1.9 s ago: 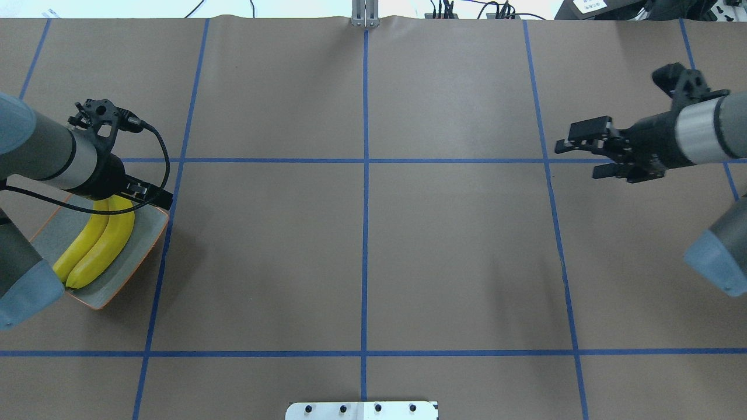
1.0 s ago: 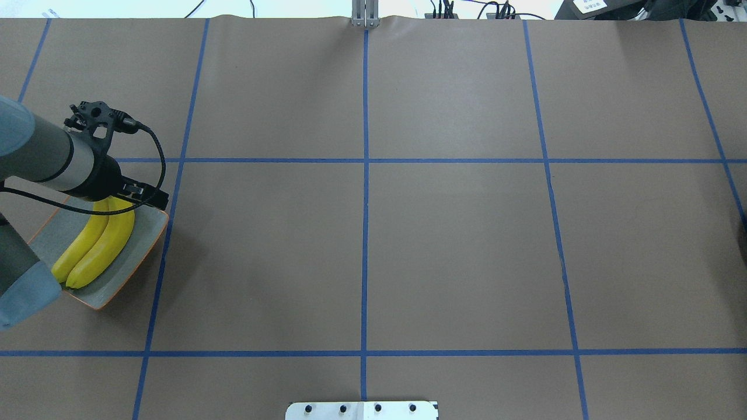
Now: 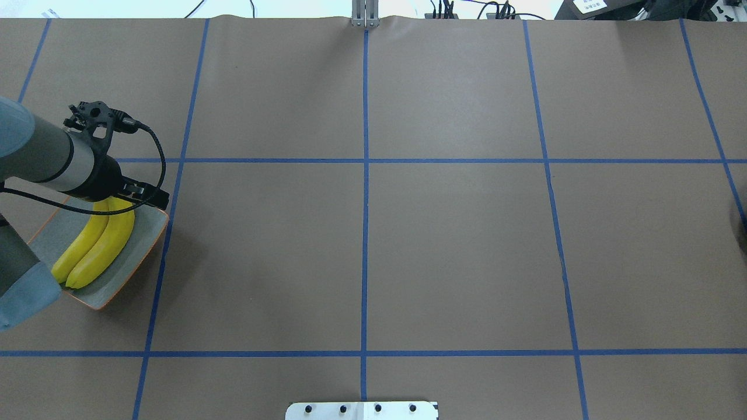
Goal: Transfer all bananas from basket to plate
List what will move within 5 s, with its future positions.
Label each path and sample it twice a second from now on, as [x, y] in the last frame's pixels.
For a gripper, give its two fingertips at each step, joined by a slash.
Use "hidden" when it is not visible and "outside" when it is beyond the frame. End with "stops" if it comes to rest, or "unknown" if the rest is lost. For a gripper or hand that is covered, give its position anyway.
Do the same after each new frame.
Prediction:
yellow banana: hidden hidden hidden hidden hidden hidden hidden [731, 114] [570, 105] [465, 122] [426, 141]
robot's left gripper: [121, 192]/[165, 204] [122, 191]/[166, 203] [122, 191]/[166, 202] [122, 191]/[166, 202] [124, 192]/[169, 202] [130, 191]/[174, 201] [144, 178]/[188, 187] [184, 156]/[228, 160] [218, 141]/[262, 137] [247, 130]/[288, 118] [270, 130]/[312, 116]
robot's right gripper: outside outside outside outside outside outside outside [680, 121]/[693, 130] [557, 114]/[569, 127] [457, 132]/[468, 146] [397, 171]/[410, 183]

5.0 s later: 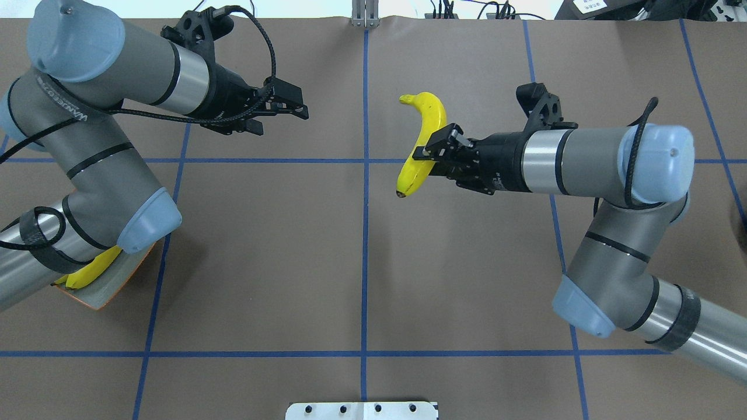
yellow banana: [424, 142] [368, 189] [351, 195] [349, 196] [348, 197] [349, 203] [344, 204] [253, 168] [153, 160] [83, 175] [34, 195]
robot's left gripper: [272, 131]/[314, 117] [296, 140]/[339, 127] [317, 160]/[360, 142] [325, 174]/[368, 155] [331, 178]/[372, 159] [347, 180]/[368, 170] [345, 178]/[363, 170] [267, 149]/[284, 142] [172, 144]/[189, 143] [63, 160]/[85, 166] [41, 183]/[63, 190]
robot's right gripper: [393, 174]/[406, 186] [357, 207]/[372, 216] [339, 210]/[354, 218] [337, 207]/[353, 215] [336, 209]/[351, 217] [335, 208]/[352, 217] [344, 200]/[379, 220] [395, 193]/[426, 213] [420, 183]/[450, 203] [426, 182]/[455, 202] [427, 184]/[457, 203]

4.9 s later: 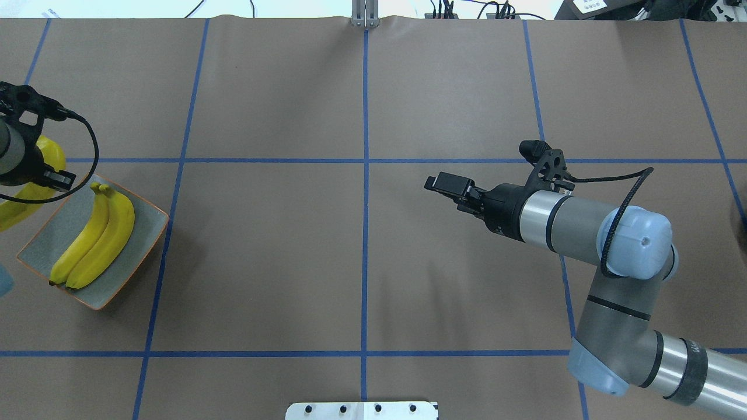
yellow banana: [32, 190] [44, 213] [46, 224] [56, 228] [66, 232] stops
robot's left gripper: [38, 177]/[60, 184] [52, 197]/[72, 205] [55, 208]/[75, 216] [54, 211]/[76, 220] [47, 199]/[96, 218] [67, 180]/[117, 200] [88, 184]/[138, 199] [91, 186]/[141, 201] stops
robot's right gripper: [427, 183]/[457, 203] [427, 184]/[457, 204] [427, 183]/[456, 203] [426, 183]/[456, 203] [427, 181]/[456, 201] [462, 177]/[492, 196] [546, 180]/[577, 195] [654, 169]/[691, 179] outside outside outside

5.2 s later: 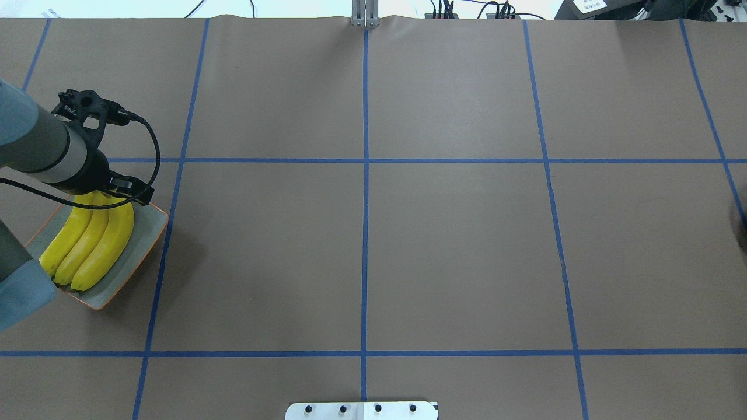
greenish-yellow banana: hidden hidden hidden hidden hidden hidden hidden [544, 85] [491, 92] [431, 110] [401, 133]
robot's left gripper: [95, 185]/[144, 200] [94, 185]/[144, 200] [94, 185]/[143, 199] [94, 185]/[144, 199] [95, 185]/[145, 198] [112, 177]/[161, 188] [163, 160]/[212, 164] [213, 140]/[258, 133] [238, 127]/[281, 115] [257, 118]/[299, 101] [277, 114]/[318, 92]
robot's right gripper: outside outside outside outside outside outside [743, 107]/outside [589, 80]/[602, 89] [489, 86]/[504, 97] [427, 106]/[440, 118] [397, 131]/[409, 143]

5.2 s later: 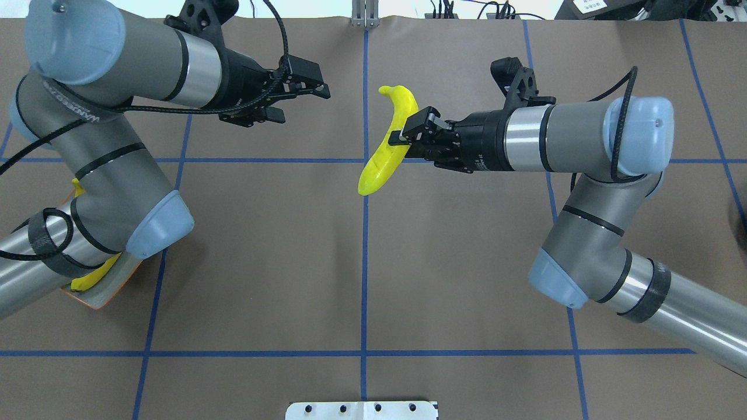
greenish-yellow banana: [391, 141] [371, 161] [357, 176] [355, 181] [354, 184] [353, 186] [326, 198] [278, 216] [230, 235] [168, 249] [123, 257]
robot's left gripper: [288, 117]/[330, 95] [321, 128]/[364, 107] [334, 143]/[377, 123] [335, 155]/[378, 136] [341, 159]/[382, 142] [354, 157]/[375, 149] [354, 157]/[371, 150] [298, 177]/[315, 172] [231, 205]/[252, 204] [169, 216]/[191, 219] [131, 221]/[153, 225]
robot's right gripper: [387, 143]/[400, 153] [360, 169]/[374, 178] [350, 182]/[364, 188] [351, 177]/[366, 182] [349, 181]/[364, 185] [350, 183]/[365, 187] [351, 182]/[384, 189] [383, 184]/[418, 193] [403, 178]/[437, 188] [416, 178]/[449, 188] [425, 174]/[458, 185]

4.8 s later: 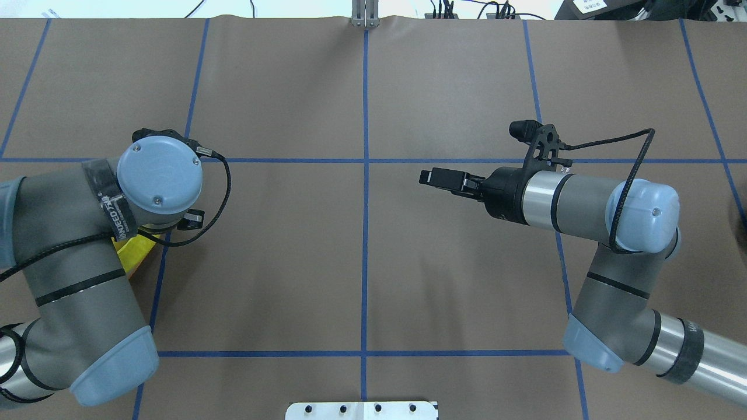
greenish-yellow banana: [130, 255] [117, 259] [110, 259] [105, 258] [102, 258] [103, 257] [114, 253] stops
robot's left gripper: [144, 220]/[166, 223] [125, 219]/[147, 223] [121, 220]/[142, 224] [111, 225]/[132, 229] [109, 228]/[130, 232] [108, 229]/[129, 233] [92, 223]/[144, 233] [116, 206]/[168, 216] [155, 177]/[207, 185] [102, 130]/[155, 143] [11, 93]/[61, 108]
robot's right gripper: [421, 177]/[454, 187] [427, 173]/[460, 184] [428, 172]/[461, 183] [428, 173]/[461, 184] [428, 173]/[461, 184] [427, 172]/[460, 183] [427, 171]/[460, 183] [434, 167]/[466, 178] [497, 160]/[529, 169] [605, 151]/[638, 153] [662, 126]/[700, 121]

